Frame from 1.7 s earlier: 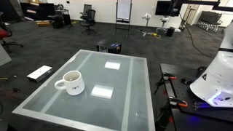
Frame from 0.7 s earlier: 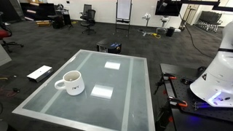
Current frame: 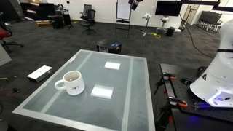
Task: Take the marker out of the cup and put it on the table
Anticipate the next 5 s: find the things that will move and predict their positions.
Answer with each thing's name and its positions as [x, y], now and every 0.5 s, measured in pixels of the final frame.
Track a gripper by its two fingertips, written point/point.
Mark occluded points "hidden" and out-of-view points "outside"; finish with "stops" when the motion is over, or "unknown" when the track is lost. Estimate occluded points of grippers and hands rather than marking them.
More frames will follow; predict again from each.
gripper: [129, 3]/[132, 9] [107, 8]/[113, 15] [88, 19]/[99, 26] [82, 24]/[94, 32] [79, 25]/[92, 34] [62, 34]/[81, 42] [63, 46]/[82, 51] [62, 58]/[81, 60] [64, 67]/[83, 67] [66, 70]/[82, 70] [67, 72]/[80, 72]

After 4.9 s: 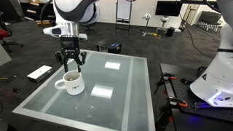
white marker with green cap: [74, 84] [74, 84] [74, 84] [74, 84] [74, 84] [74, 84] [74, 83] [72, 81] [73, 76] [79, 68] [85, 60]
gripper: [67, 72]/[79, 72] [65, 71]/[81, 71] [66, 71]/[83, 72] [69, 74]/[82, 74] [72, 75]/[78, 75] [71, 78]/[78, 78] [70, 81]/[76, 81] [70, 80]/[72, 80] [64, 72]/[66, 72] [59, 60]/[62, 60] [74, 54]/[77, 54]

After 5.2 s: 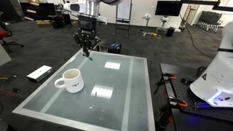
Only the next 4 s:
white marker with green cap: [88, 57] [102, 64] [113, 71] [119, 76] [119, 79] [119, 81] stops
gripper: [84, 55]/[86, 56] [102, 64]/[103, 64] [110, 70]/[111, 71] [116, 76]/[118, 76] [115, 76]/[117, 77] [112, 72]/[116, 75] [109, 61]/[114, 67] [110, 53]/[115, 60] [110, 53]/[115, 60]

